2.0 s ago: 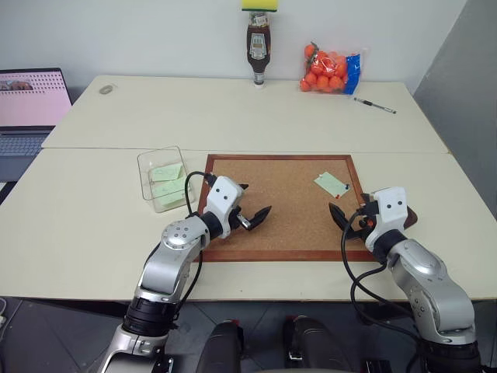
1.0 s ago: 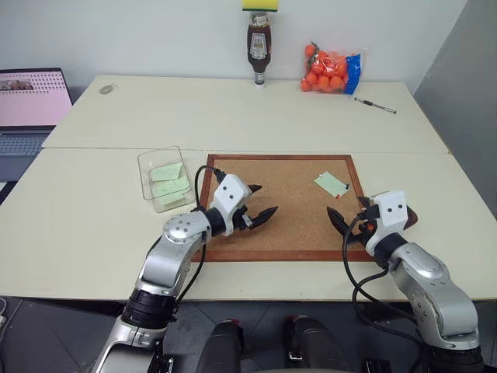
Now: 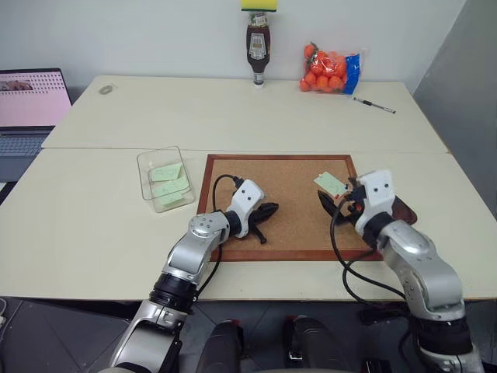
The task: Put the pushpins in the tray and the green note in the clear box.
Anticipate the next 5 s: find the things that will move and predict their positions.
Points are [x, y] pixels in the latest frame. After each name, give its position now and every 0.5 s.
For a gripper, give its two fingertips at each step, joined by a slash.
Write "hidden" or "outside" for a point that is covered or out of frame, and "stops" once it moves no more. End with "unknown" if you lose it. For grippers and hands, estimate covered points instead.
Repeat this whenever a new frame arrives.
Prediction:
right gripper: [318, 190]/[349, 178] [310, 176]/[334, 166] [315, 176]/[327, 171] [319, 174]/[322, 171] [320, 164]/[323, 162] [342, 174]/[344, 172] [386, 217]/[388, 214] [385, 220]/[390, 215] [372, 213]/[384, 204] [348, 195]/[362, 185] [345, 188]/[353, 183]

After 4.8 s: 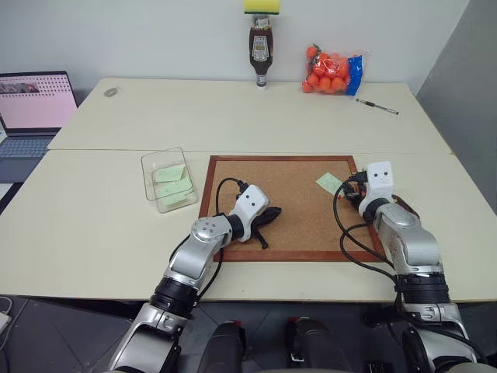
right gripper: [343, 189]/[354, 182] [347, 186]/[350, 184] [353, 178]/[356, 175] [368, 189]/[370, 187] [381, 215]/[385, 211] [360, 207]/[371, 203] [339, 200]/[357, 194] [332, 197]/[347, 192] [335, 197]/[339, 194] [338, 194]/[340, 192] [332, 178]/[334, 176]

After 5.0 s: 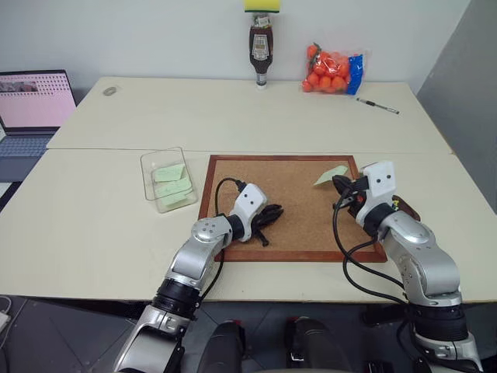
green paper note: [331, 176] [327, 178] [315, 174] [308, 172] [307, 177] [312, 174] [322, 168] [326, 165] [325, 164] [322, 165] [309, 173]
left gripper: [281, 205]/[283, 210] [288, 178]/[301, 202] [298, 166]/[310, 192] [305, 170]/[312, 184] [311, 181]/[315, 185] [320, 182]/[322, 184] [322, 182]/[325, 184] [318, 184]/[320, 186] [308, 185]/[310, 187] [301, 172]/[308, 181] [309, 156]/[316, 177]
right gripper: [332, 178]/[334, 176] [328, 177]/[329, 175] [313, 175]/[315, 173] [306, 175]/[308, 172] [307, 173]/[308, 171] [317, 161]/[318, 158] [332, 150]/[333, 147] [337, 146]/[339, 144] [333, 146]/[335, 144] [328, 149]/[330, 146] [313, 161]/[314, 159]

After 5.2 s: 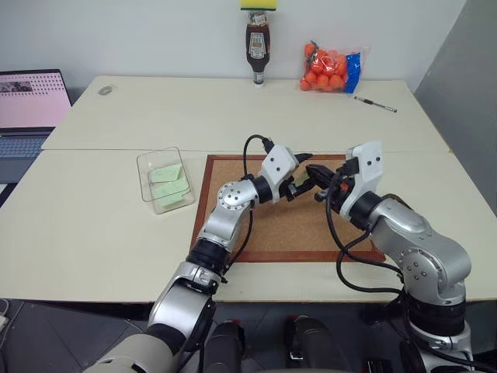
green paper note: [304, 176] [298, 175] [297, 174] [309, 166] [309, 159] [308, 162] [307, 164] [311, 168] [312, 171] [311, 169] [313, 167]
left gripper: [313, 155]/[318, 180] [308, 171]/[313, 179] [310, 173]/[314, 176] [316, 174]/[319, 175] [307, 159]/[309, 161] [298, 178]/[301, 180] [301, 174]/[308, 180] [304, 169]/[315, 180] [309, 167]/[322, 181] [312, 165]/[322, 174] [313, 162]/[318, 166]
right gripper: [306, 167]/[308, 165] [299, 168]/[301, 166] [304, 162]/[305, 160] [322, 150]/[323, 148] [324, 155]/[325, 152] [322, 148]/[323, 146] [319, 151]/[321, 148] [317, 154]/[319, 151] [315, 156]/[317, 153] [314, 157]/[316, 155] [316, 152]/[319, 149]

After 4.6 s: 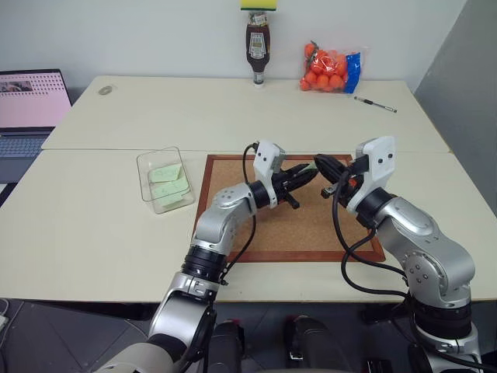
green paper note: [311, 168] [313, 167] [316, 166] [313, 175] [310, 181] [309, 180] [305, 175] [299, 168] [258, 160] [214, 167] [170, 174]
left gripper: [312, 164]/[318, 170] [314, 162]/[318, 166] [315, 159]/[318, 161] [313, 168]/[316, 170] [313, 175]/[316, 178] [311, 174]/[315, 176] [307, 170]/[310, 172] [302, 164]/[305, 166] [258, 156]/[262, 156] [210, 164]/[215, 163] [162, 171]/[167, 170]
right gripper: [314, 157]/[316, 155] [317, 150]/[319, 148] [320, 144]/[322, 141] [353, 178]/[355, 176] [383, 216]/[386, 213] [384, 218]/[391, 213] [377, 214]/[390, 205] [372, 207]/[387, 197] [338, 193]/[353, 185] [300, 189]/[313, 177] [263, 185]/[273, 169]

